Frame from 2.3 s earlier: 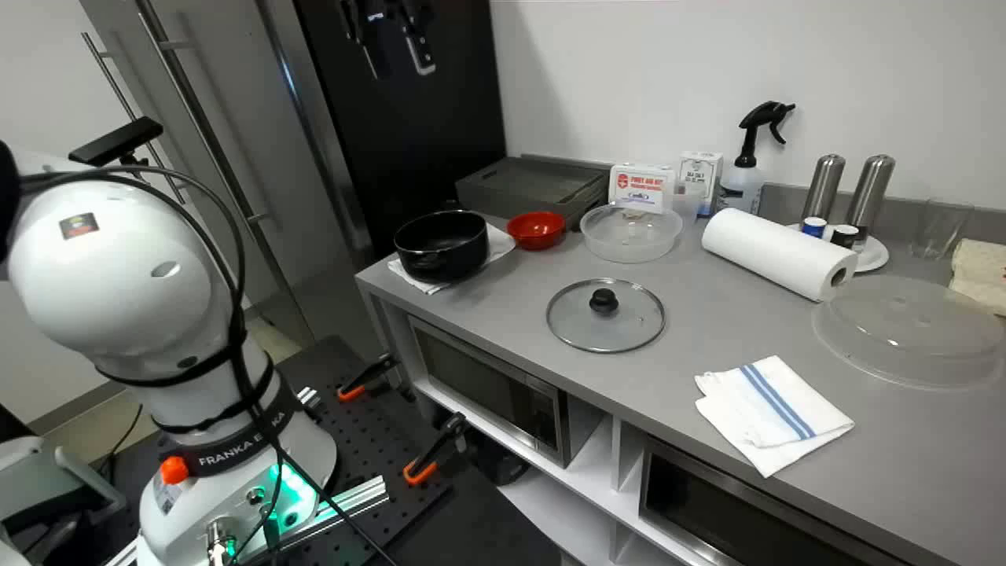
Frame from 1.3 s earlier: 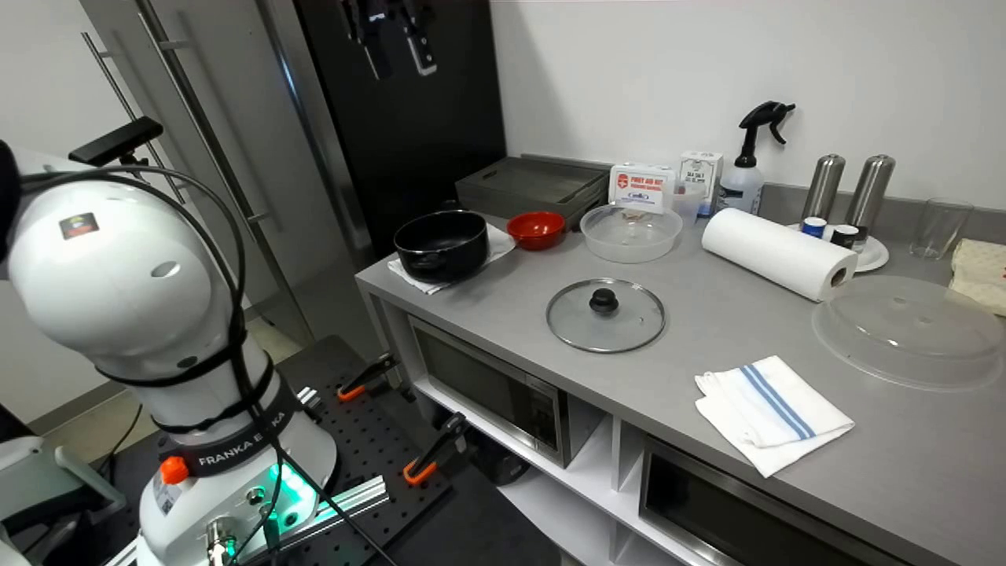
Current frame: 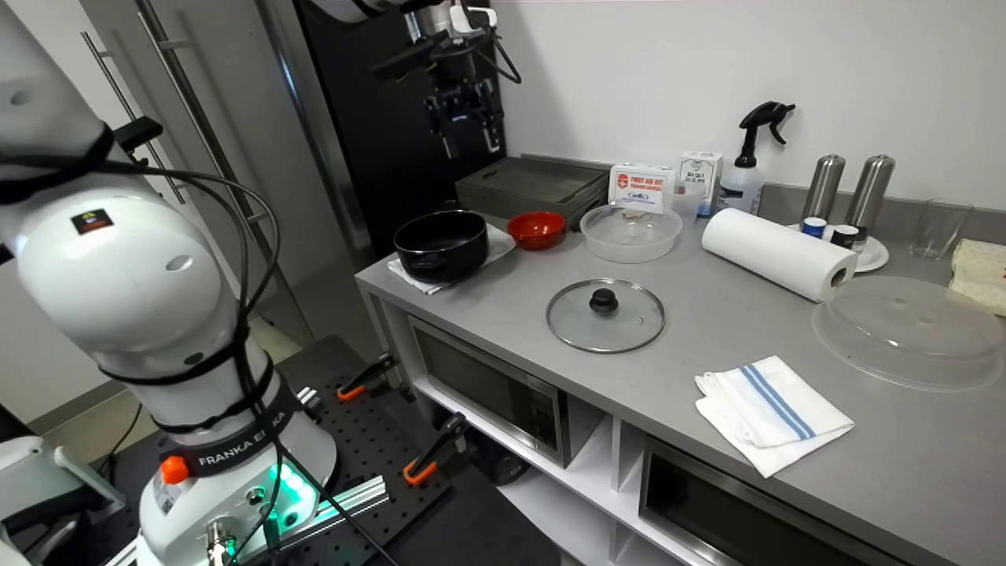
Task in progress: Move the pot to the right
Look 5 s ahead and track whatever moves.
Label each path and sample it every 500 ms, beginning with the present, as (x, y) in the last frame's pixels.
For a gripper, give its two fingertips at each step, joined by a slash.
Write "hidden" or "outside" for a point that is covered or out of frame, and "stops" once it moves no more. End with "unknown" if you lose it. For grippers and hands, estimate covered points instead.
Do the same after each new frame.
gripper: (497, 149)/(460, 156) (492, 174)/(457, 183) (482, 181)/(448, 188) (474, 190)/(440, 189) (471, 217)/(438, 214) (467, 238)/(436, 234) (473, 245)/(442, 240) (486, 251)/(458, 247) (481, 252)/(469, 250) stops

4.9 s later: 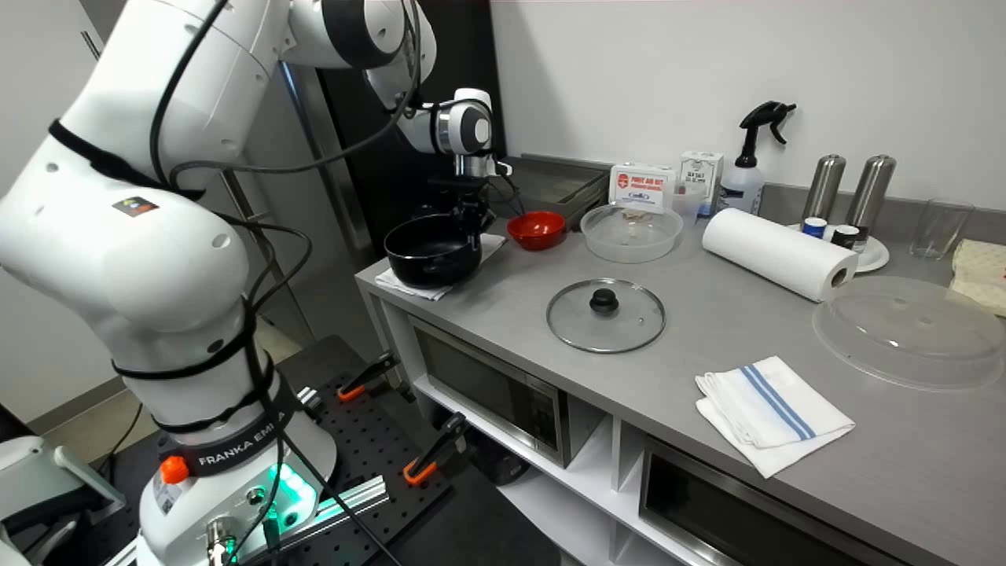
black pot: (432, 252) (447, 237) (462, 223) (480, 216) (493, 219) (495, 224) (493, 229) (487, 238) (490, 243) (488, 250) (482, 259)
gripper: (475, 249)/(474, 249) (474, 241)/(473, 241) (493, 223)/(492, 223) (526, 214)/(525, 214) (536, 219)/(535, 218) (540, 221)/(539, 221) (537, 228)/(536, 228) (532, 237)/(531, 237) (537, 241)/(536, 241) (533, 251)/(532, 251) (527, 261)/(526, 260)

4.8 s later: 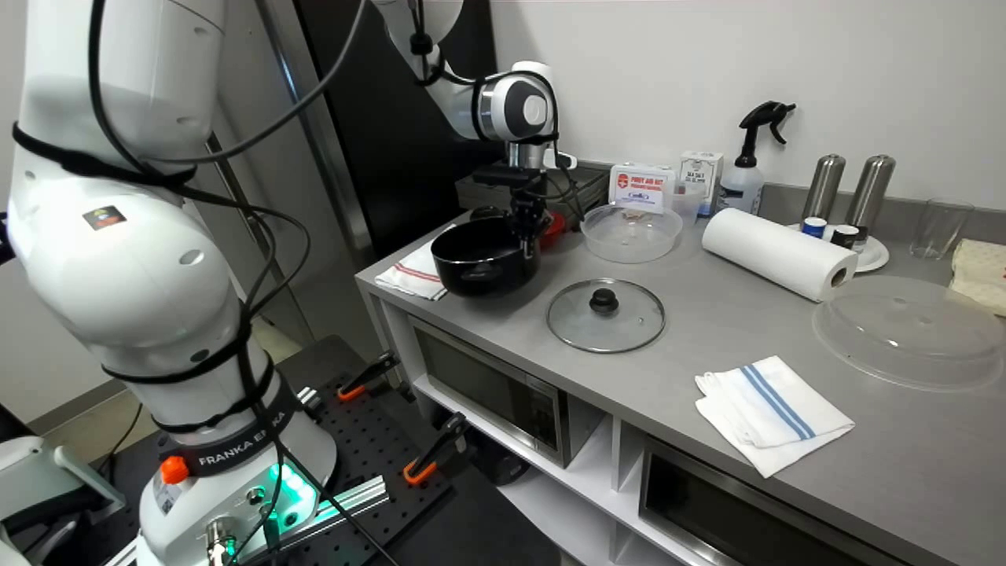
black pot: (484, 256) (480, 262) (477, 268) stops
gripper: (529, 257)/(528, 257) (525, 265)/(523, 264) (522, 269)/(520, 269) (519, 277)/(517, 277) (514, 280)/(513, 280) (514, 279)/(513, 278) (519, 276)/(518, 276) (531, 274)/(517, 270) (542, 266)/(512, 259) (542, 249)/(510, 243) (536, 217)/(501, 213)

